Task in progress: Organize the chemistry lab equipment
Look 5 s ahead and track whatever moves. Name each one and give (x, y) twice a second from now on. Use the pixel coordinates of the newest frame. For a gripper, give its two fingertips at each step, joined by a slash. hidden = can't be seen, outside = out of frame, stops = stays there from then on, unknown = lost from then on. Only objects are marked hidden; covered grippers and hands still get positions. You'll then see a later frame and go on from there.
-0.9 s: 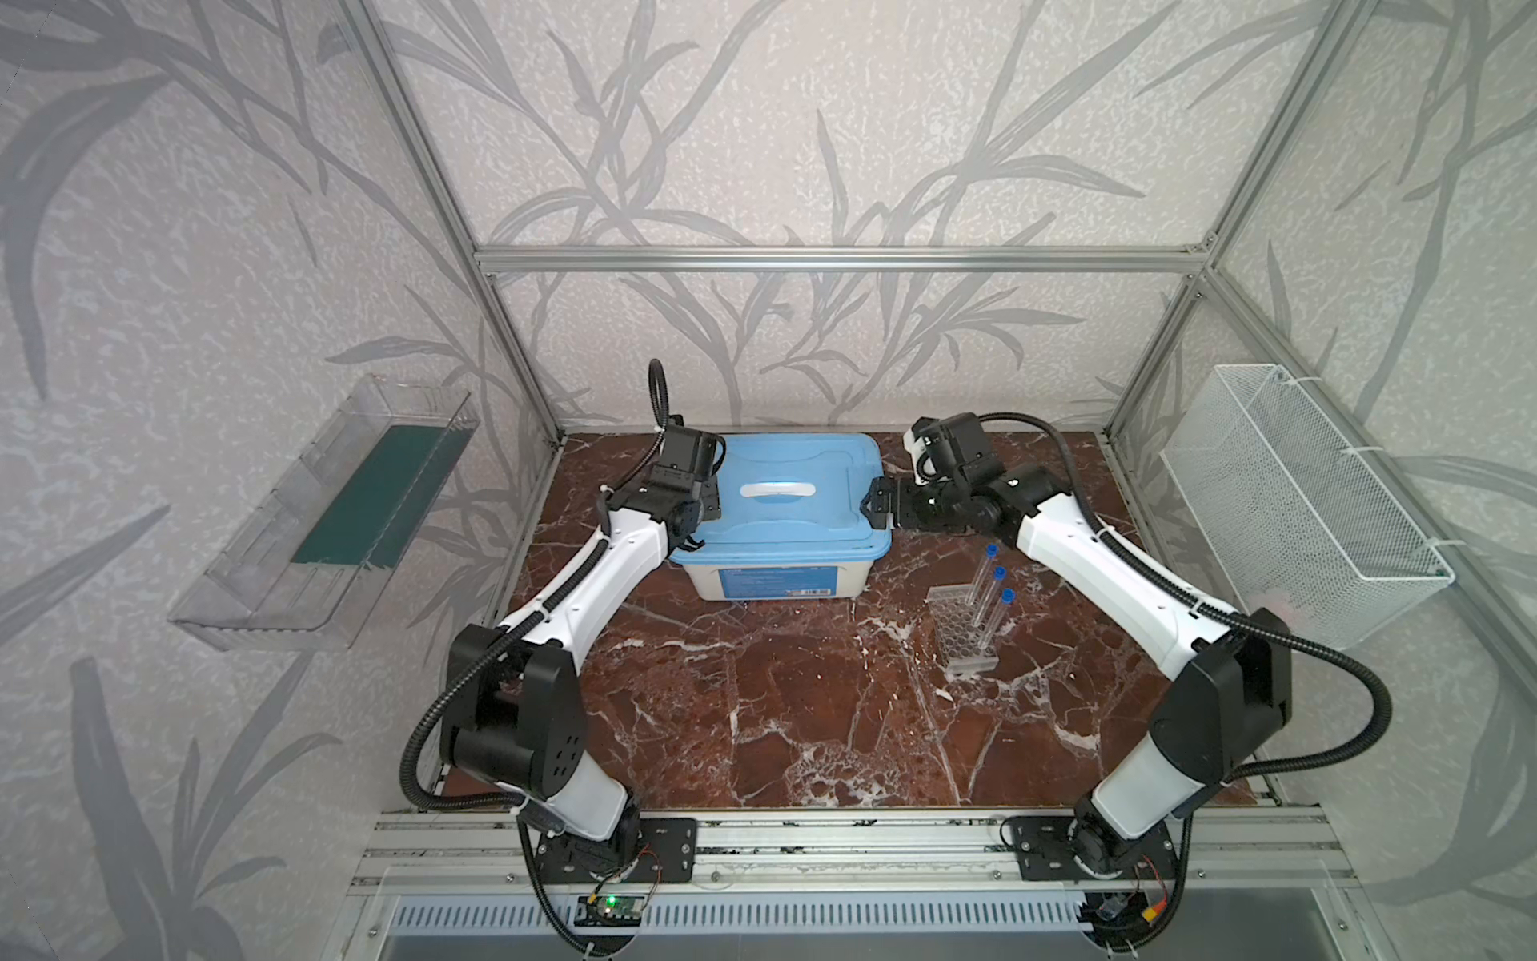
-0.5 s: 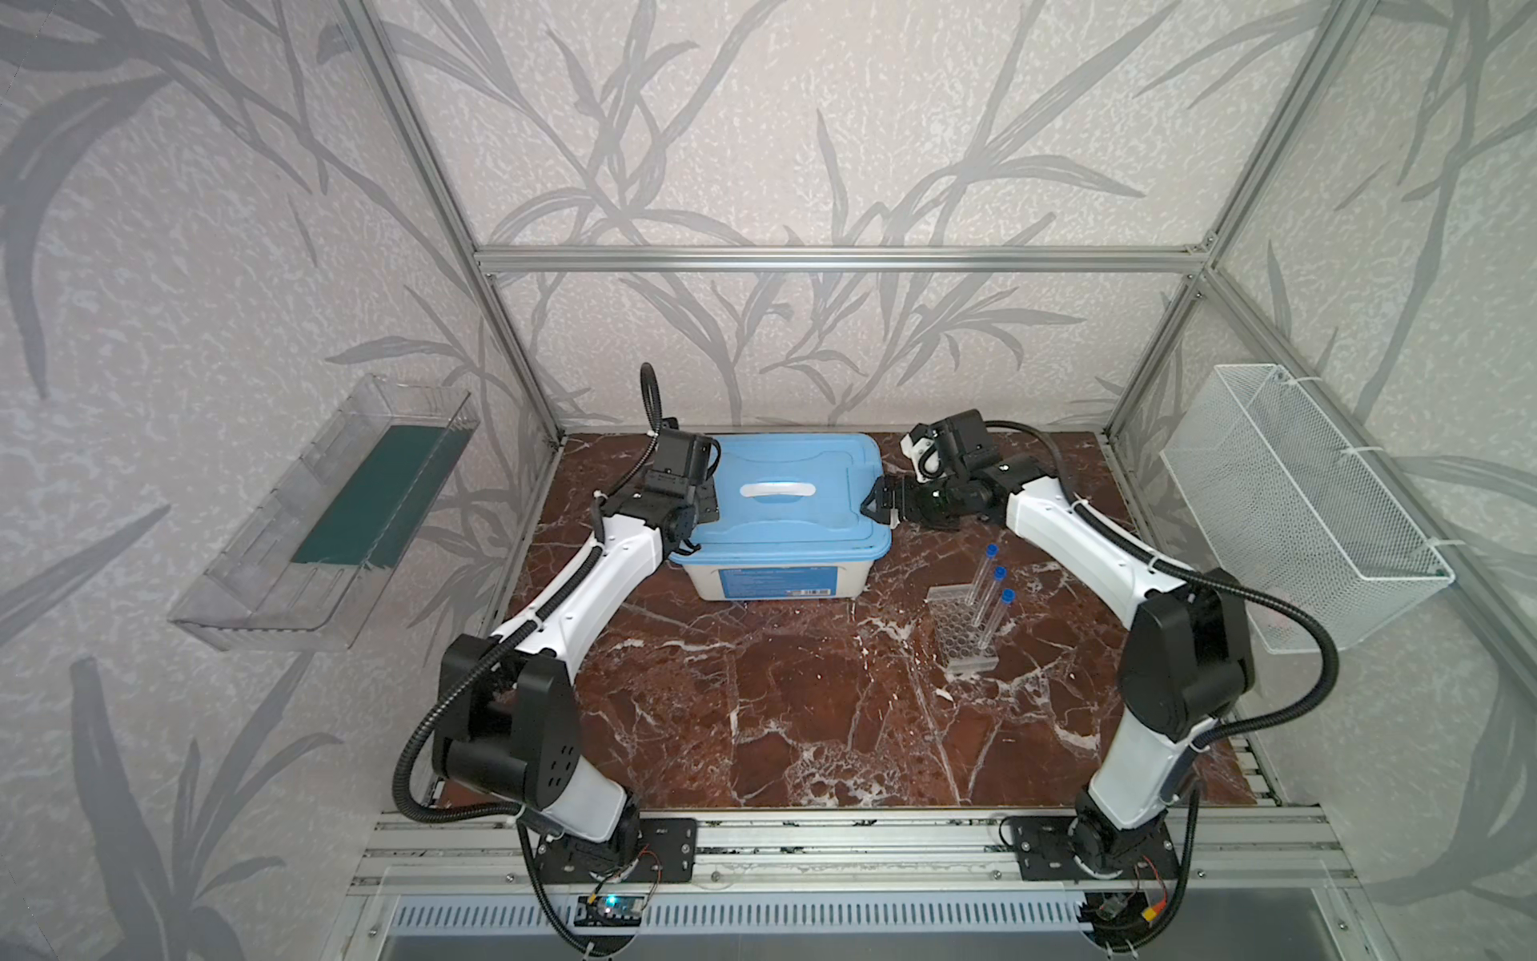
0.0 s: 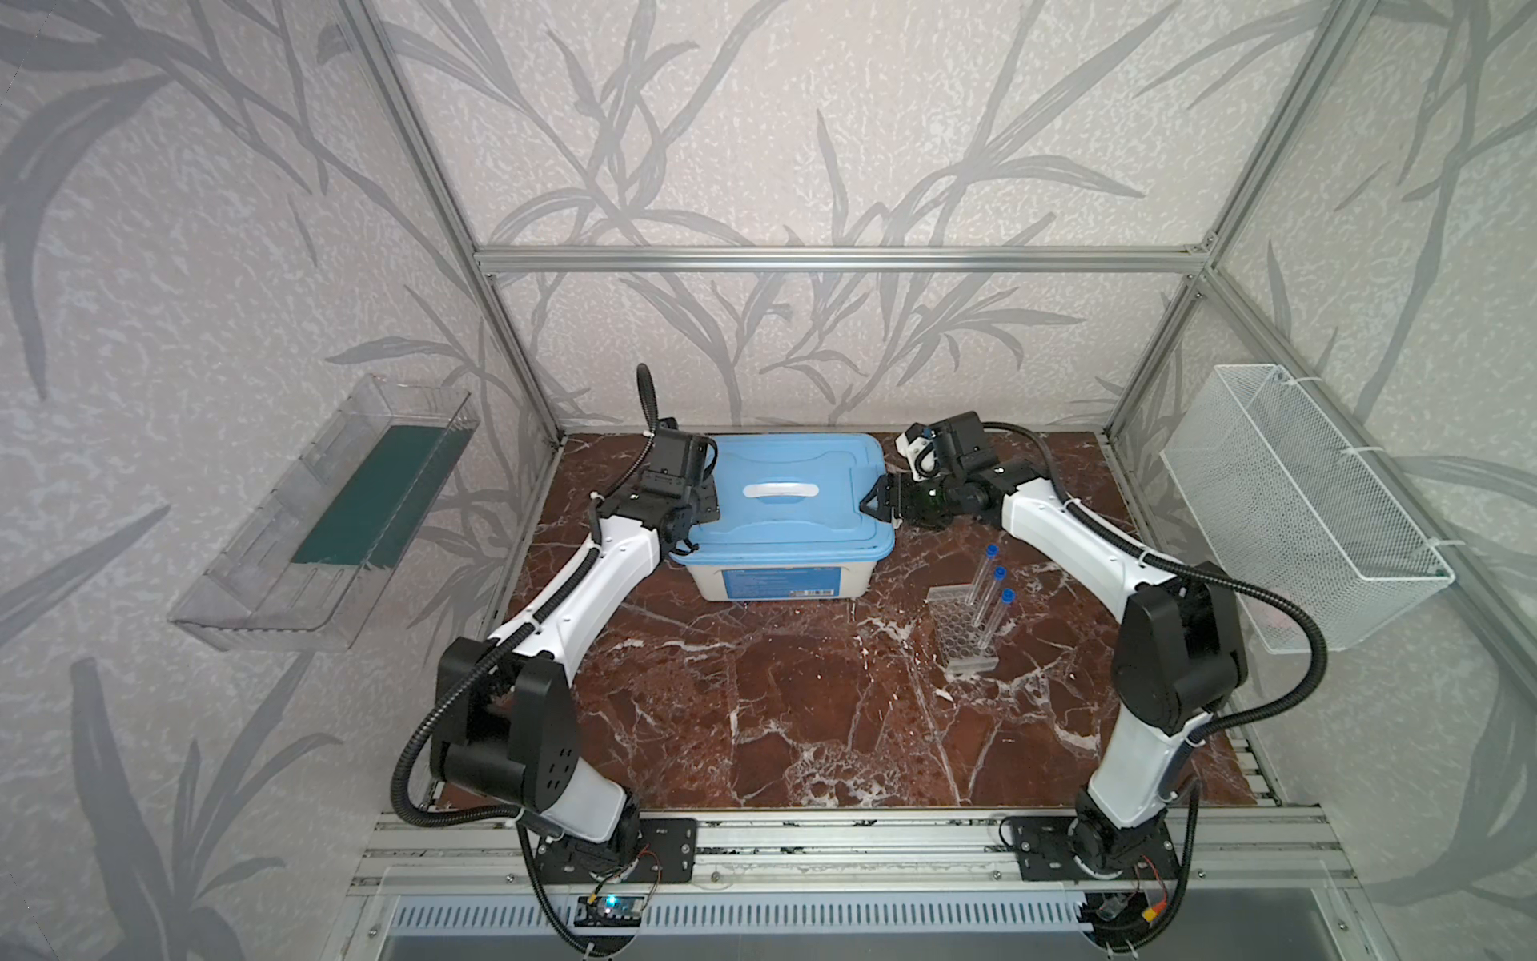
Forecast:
robot's left gripper: (684, 498)/(697, 495) (685, 496)/(698, 494) (703, 494)/(717, 492) (658, 493)/(712, 475) (623, 535)/(677, 507) (585, 580)/(641, 550) (572, 576)/(625, 559) (583, 572)/(642, 557) (597, 566)/(654, 554) stops
robot's right gripper: (858, 507)/(893, 514) (861, 504)/(887, 503) (822, 515)/(845, 512) (838, 481)/(872, 475) (1002, 492)/(1062, 505) (1038, 552)/(1099, 574) (1023, 562)/(1082, 570) (1013, 559)/(1070, 564) (1008, 555)/(1065, 557) (992, 569)/(1049, 566) (993, 564)/(1051, 561)

